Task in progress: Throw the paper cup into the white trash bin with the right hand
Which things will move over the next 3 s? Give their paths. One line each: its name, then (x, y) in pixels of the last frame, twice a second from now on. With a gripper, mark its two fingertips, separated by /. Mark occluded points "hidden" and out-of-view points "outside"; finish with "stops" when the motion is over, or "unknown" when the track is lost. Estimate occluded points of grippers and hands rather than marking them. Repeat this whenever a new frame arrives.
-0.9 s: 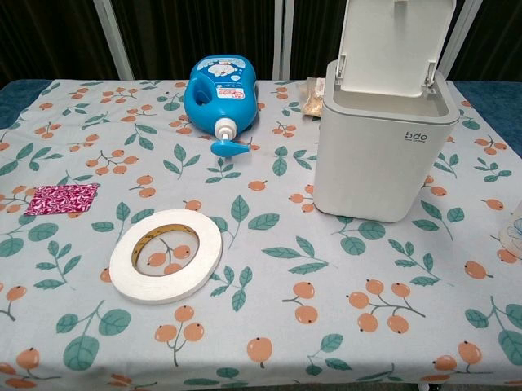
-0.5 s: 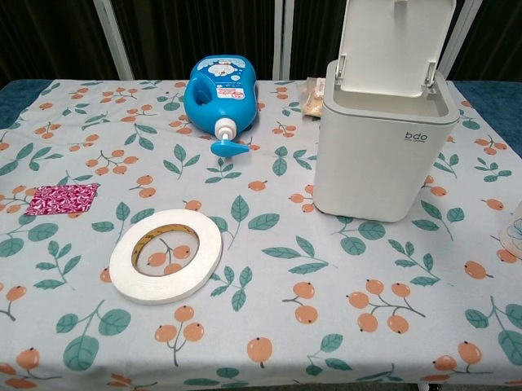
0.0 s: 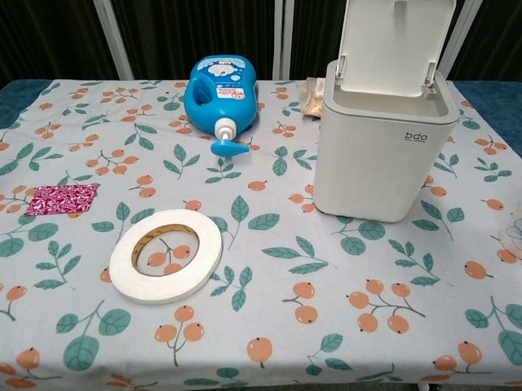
paper cup with blue flower: (515, 233) (517, 233) (520, 202) (500, 68) (412, 67) hidden hidden
black gripper: outside (508, 191)/(520, 228) outside (498, 10)/(514, 46) (439, 67)/(428, 63) outside outside

